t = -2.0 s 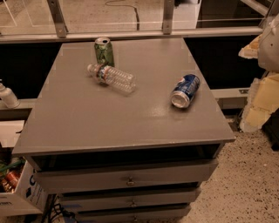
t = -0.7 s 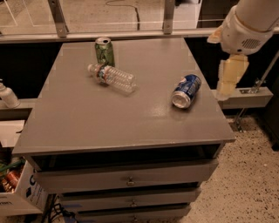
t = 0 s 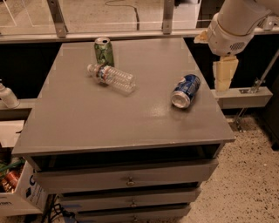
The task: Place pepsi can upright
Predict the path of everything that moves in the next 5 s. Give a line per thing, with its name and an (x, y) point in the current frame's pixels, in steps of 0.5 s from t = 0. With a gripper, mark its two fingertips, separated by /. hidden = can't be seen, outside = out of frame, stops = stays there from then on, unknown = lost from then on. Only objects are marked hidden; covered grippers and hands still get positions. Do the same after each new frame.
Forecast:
robot gripper with yellow fingers: (195, 41)/(221, 93) (193, 42)/(221, 94) (189, 46)/(222, 95) (183, 50)/(222, 93) (180, 52)/(223, 89) (177, 54)/(224, 89) (175, 57)/(225, 91) (171, 61)/(221, 92) (166, 64)/(216, 92) (166, 68)/(213, 95) (168, 75)/(208, 99)

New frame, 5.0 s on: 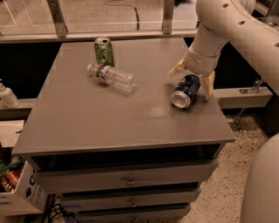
blue pepsi can: (186, 91) (185, 90) (185, 88) (188, 87) (190, 88) (189, 86) (187, 81) (182, 78) (179, 77) (175, 77) (171, 78)
robot gripper with yellow fingers: (168, 75)/(208, 99) (176, 80)/(201, 95) (177, 78)/(199, 91) (179, 76)/(202, 89) (179, 75)/(202, 88) (178, 73)/(202, 86) (177, 66)/(201, 81) (174, 59)/(195, 76) (170, 58)/(191, 74) (167, 59)/(187, 73) (163, 60)/(183, 72)

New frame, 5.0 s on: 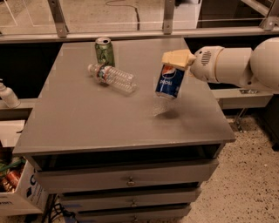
blue pepsi can: (171, 78) (162, 77) (160, 74) (159, 72) (159, 71) (158, 65) (158, 62) (161, 65) (165, 67) (168, 69) (169, 68)
robot gripper with yellow fingers: (163, 60)/(183, 72) (152, 60)/(171, 65) (148, 60)/(167, 59) (147, 59)/(165, 54) (146, 59)/(165, 52) (145, 58)/(163, 45) (145, 58)/(163, 42) (149, 60)/(167, 45) (152, 63)/(170, 48) (155, 64)/(172, 50) (157, 64)/(174, 50)

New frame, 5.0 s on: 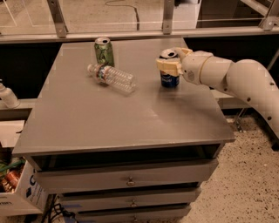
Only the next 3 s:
robot gripper with yellow fingers: (157, 64)/(174, 50) (156, 66)/(176, 50) (151, 72)/(179, 49) (151, 74)/(190, 44) (157, 68)/(197, 38) (165, 63)/(201, 33) (174, 58)/(206, 28)

